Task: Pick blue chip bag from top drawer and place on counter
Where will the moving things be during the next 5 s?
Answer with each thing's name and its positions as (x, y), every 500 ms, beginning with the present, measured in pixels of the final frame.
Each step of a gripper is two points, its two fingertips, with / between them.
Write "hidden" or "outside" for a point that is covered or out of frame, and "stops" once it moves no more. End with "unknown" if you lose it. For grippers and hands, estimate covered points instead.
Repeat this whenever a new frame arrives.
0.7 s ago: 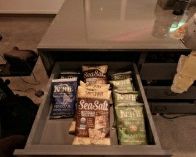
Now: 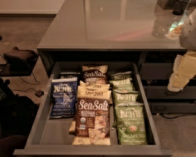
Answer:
robot gripper: (173, 90)/(167, 36) (154, 82)/(147, 37) (134, 75)/(129, 36) (116, 77)/(115, 40) (104, 79)/(104, 43) (94, 80)/(96, 45) (82, 80)/(85, 46) (69, 80)/(73, 47) (55, 81)/(61, 48) (49, 85)/(57, 54) (49, 89)/(56, 58)

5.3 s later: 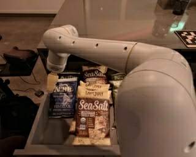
blue Kettle chip bag: (64, 98) (64, 98) (64, 98) (64, 98) (64, 98) (63, 102) (63, 101) (63, 98) (64, 95) (61, 85) (59, 76)
robot gripper: (50, 92)/(57, 61) (53, 94)/(59, 63) (53, 96)/(60, 66) (53, 99)/(59, 69) (53, 103)/(59, 74) (55, 106)/(61, 79) (57, 104)/(62, 83) (59, 100)/(62, 87) (62, 95)/(63, 91) (59, 85)/(60, 82) (57, 74)/(58, 71)

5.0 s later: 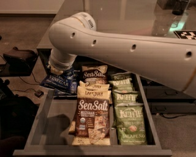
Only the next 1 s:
blue Kettle chip bag: (59, 76) (71, 63) (88, 56)
robot gripper: (57, 74)/(58, 71) (68, 59)/(70, 56) (85, 51)/(86, 48)

